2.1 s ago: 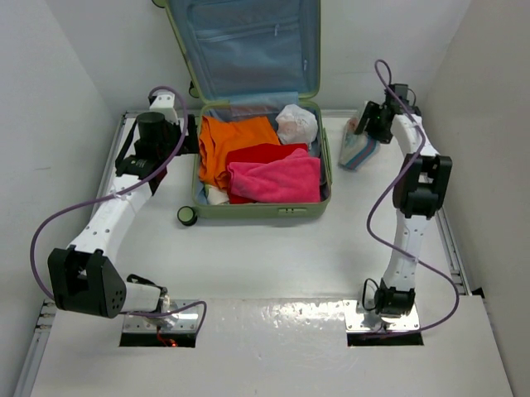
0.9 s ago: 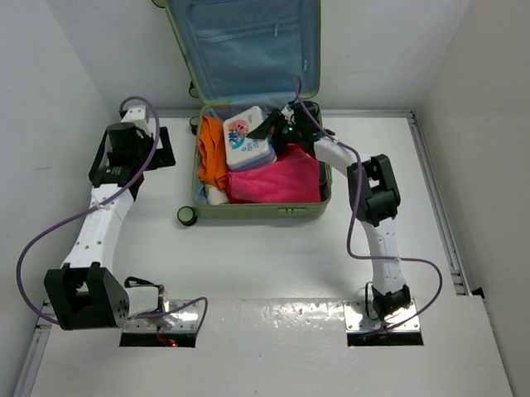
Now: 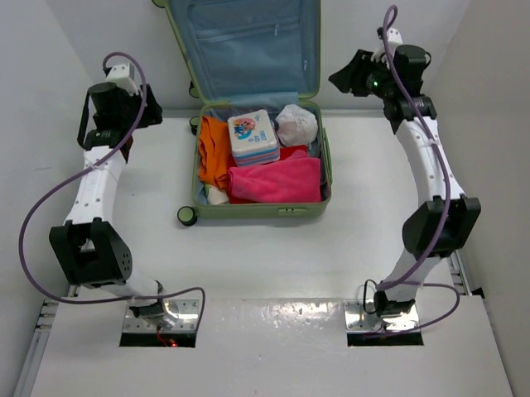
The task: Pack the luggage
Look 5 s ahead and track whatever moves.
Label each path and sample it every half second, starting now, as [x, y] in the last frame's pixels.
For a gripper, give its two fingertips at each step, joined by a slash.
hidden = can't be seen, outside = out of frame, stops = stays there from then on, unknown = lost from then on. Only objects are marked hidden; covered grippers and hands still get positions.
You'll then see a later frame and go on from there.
green hard-shell suitcase: [253, 109] [253, 109] [253, 109] [254, 121] [256, 145] [254, 152] [259, 151] stops
robot's left gripper: [140, 111]/[161, 109] [168, 57]/[186, 57] [179, 53]/[188, 52] [185, 72]/[185, 72] [149, 134]/[174, 150] [122, 154]/[141, 159] [189, 150]/[197, 157] [179, 146]/[195, 158] [164, 148]/[181, 151] [154, 155]/[172, 155] [158, 173]/[175, 166]
robot's right gripper: [330, 77]/[340, 78] [343, 65]/[360, 64] [340, 79]/[353, 79] [341, 95]/[353, 95] [375, 113]/[389, 115] [360, 131]/[373, 134] [333, 150]/[345, 152] [331, 150]/[342, 150] [330, 143]/[336, 145] [326, 154]/[331, 156] [327, 153]/[328, 153]

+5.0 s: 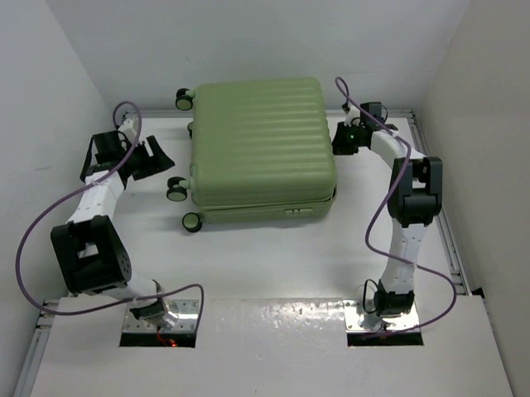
green hard-shell suitcase: [261, 152] [260, 158] [261, 160] [259, 159] [259, 153] [260, 141] [260, 141] [241, 146] [225, 145] [219, 144] [219, 144]
robot's left gripper: [157, 170]/[174, 164] [169, 197]/[173, 194] [190, 235]/[190, 235] [197, 239]/[197, 239] [191, 201]/[191, 201] [178, 151]/[181, 142] [156, 164]/[165, 153] [159, 167]/[172, 160] [132, 147]/[141, 149] [146, 150]/[152, 153] [220, 201]/[222, 214]
robot's right gripper: [327, 153]/[327, 153] [333, 173]/[333, 173] [333, 176]/[333, 176] [332, 177]/[332, 177] [326, 187]/[328, 187] [343, 188]/[347, 189] [355, 138]/[359, 141] [314, 162]/[317, 164] [289, 189]/[291, 190] [304, 172]/[307, 173] [322, 164]/[326, 165]

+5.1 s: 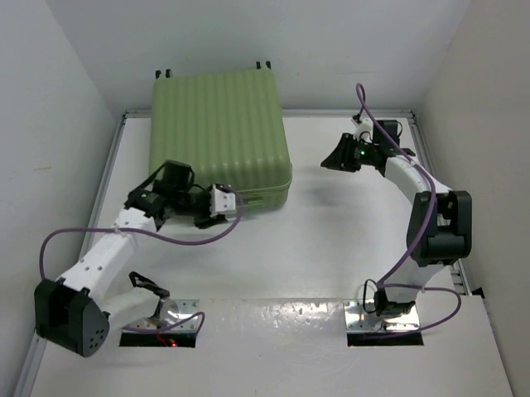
robot's left gripper: [228, 208]/[229, 223] [234, 204]/[237, 217] [247, 211]/[248, 221] [244, 220]/[244, 221] [238, 227]/[238, 228] [237, 224]/[237, 225] [237, 224]/[237, 225] [238, 222]/[238, 223] [239, 221]/[239, 222] [246, 218]/[246, 219] [251, 221]/[252, 222]
robot's right gripper: [322, 164]/[326, 165] [330, 162]/[334, 163] [332, 163]/[336, 164] [327, 166]/[330, 166] [303, 183]/[305, 178] [296, 176]/[297, 170] [289, 176]/[289, 170] [288, 178]/[287, 175] [288, 182]/[288, 182] [292, 201]/[292, 201] [272, 208]/[272, 208]

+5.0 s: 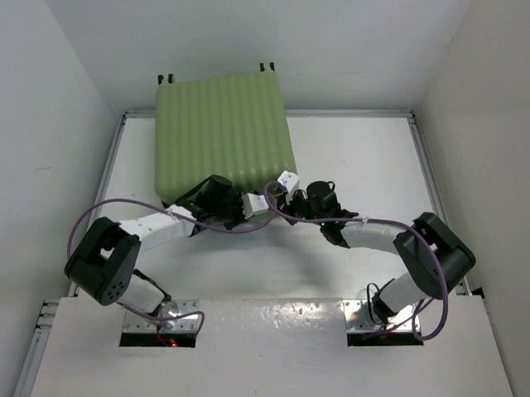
green hard-shell suitcase: [225, 149] [218, 151] [212, 150] [204, 154] [203, 159] [203, 165] [221, 175] [226, 175] [226, 175] [226, 175] [243, 167]
robot's left gripper: [251, 222]/[252, 222] [244, 222]/[244, 224] [240, 220]/[241, 222] [237, 222]/[238, 224] [241, 223]/[245, 231] [231, 252]/[231, 253] [249, 255]/[246, 286] [232, 170]/[248, 214] [153, 134]/[164, 135] [130, 144]/[136, 143] [201, 122]/[209, 124]
robot's right gripper: [271, 209]/[271, 209] [259, 212]/[259, 212] [253, 212]/[253, 212] [232, 233]/[233, 219] [300, 174]/[309, 165] [324, 159]/[329, 157] [326, 166]/[335, 163] [325, 160]/[333, 159] [323, 155]/[326, 154] [319, 156]/[320, 156] [338, 190]/[338, 190]

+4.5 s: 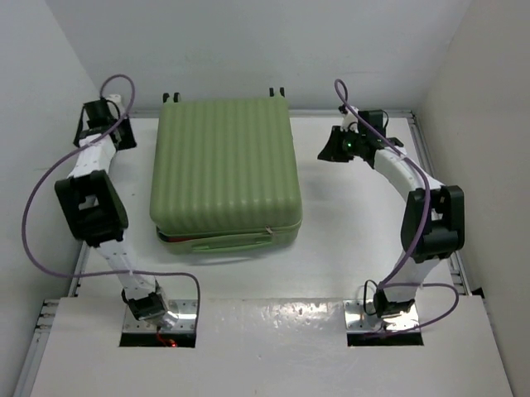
green hard-shell suitcase: [226, 175] [243, 167] [258, 167] [241, 156] [235, 152] stops
robot's left gripper: [130, 144]/[136, 143] [202, 121]/[209, 124] [160, 95]/[183, 90] [132, 171]/[152, 158] [156, 186]/[168, 177] [170, 188]/[173, 186] stops
robot's right gripper: [319, 156]/[320, 156] [338, 190]/[338, 190] [298, 212]/[298, 212] [247, 206]/[248, 204] [307, 200]/[311, 196] [315, 195]/[322, 193] [292, 197]/[299, 194] [295, 189]/[295, 188] [303, 189]/[303, 189] [297, 190]/[297, 190] [289, 193]/[297, 190]

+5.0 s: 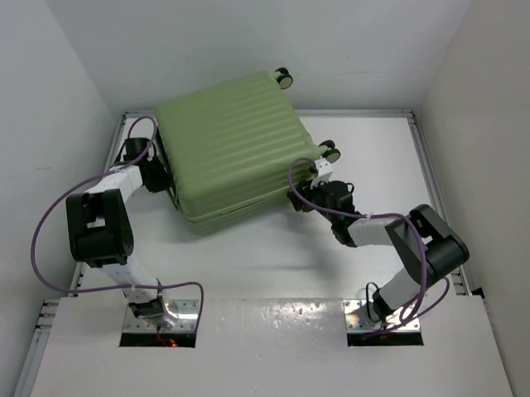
green hard-shell suitcase: [235, 152] [235, 152] [235, 152] [237, 148] [242, 133] [242, 133] [242, 133] [248, 145] [257, 155] [249, 155] [238, 148]
robot's left gripper: [173, 188]/[174, 187] [173, 188]/[174, 187] [173, 188]/[174, 187] [170, 183]/[171, 182] [176, 166]/[177, 166] [178, 166]/[180, 166] [158, 168]/[182, 163] [165, 162]/[186, 154] [197, 85]/[212, 77] [127, 110]/[153, 99] [157, 187]/[177, 170]
robot's right gripper: [289, 193]/[297, 190] [297, 189]/[302, 187] [298, 188]/[298, 188] [316, 176]/[316, 176] [315, 142]/[315, 142] [298, 112]/[298, 112] [313, 136]/[314, 138] [302, 179]/[302, 179] [321, 198]/[323, 198] [286, 207]/[290, 204] [258, 207]/[261, 197]

